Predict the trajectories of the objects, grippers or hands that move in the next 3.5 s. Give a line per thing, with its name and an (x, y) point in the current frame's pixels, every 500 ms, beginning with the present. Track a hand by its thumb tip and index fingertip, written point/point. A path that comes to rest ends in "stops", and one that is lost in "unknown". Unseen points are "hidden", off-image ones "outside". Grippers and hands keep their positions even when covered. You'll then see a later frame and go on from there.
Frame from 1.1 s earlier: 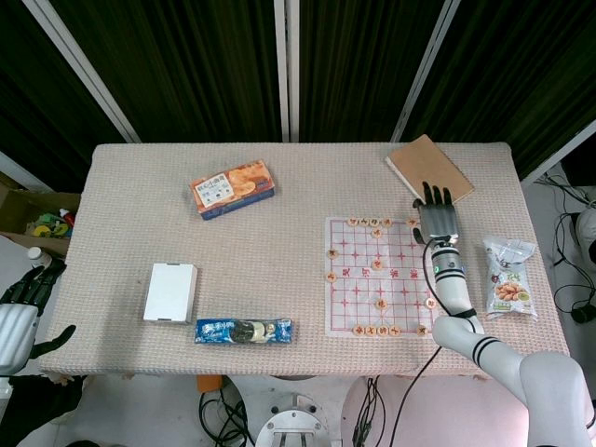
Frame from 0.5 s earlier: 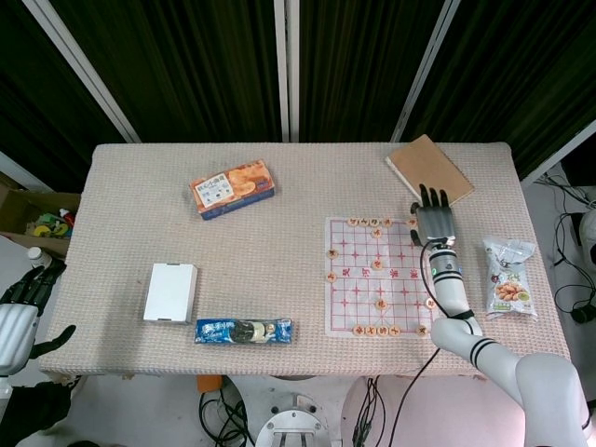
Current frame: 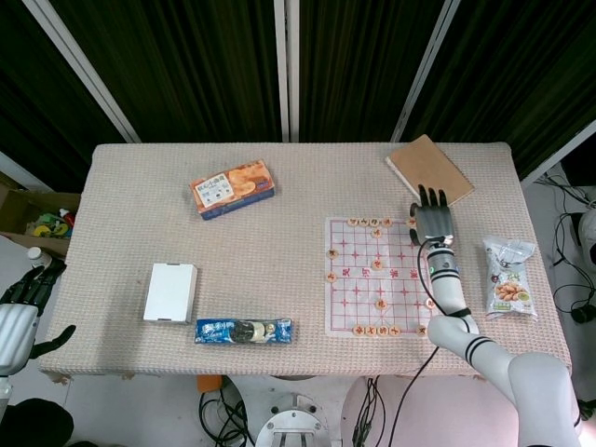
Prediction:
round wooden chess piece: (413, 223) (410, 223) (415, 245) (423, 290) (420, 316) (422, 328) stops
right robot hand: (412, 229)/(412, 215) (409, 229)/(409, 217) (415, 252)/(413, 239) (425, 297)/(420, 284) (423, 323)/(416, 310) (426, 334)/(418, 321) stops

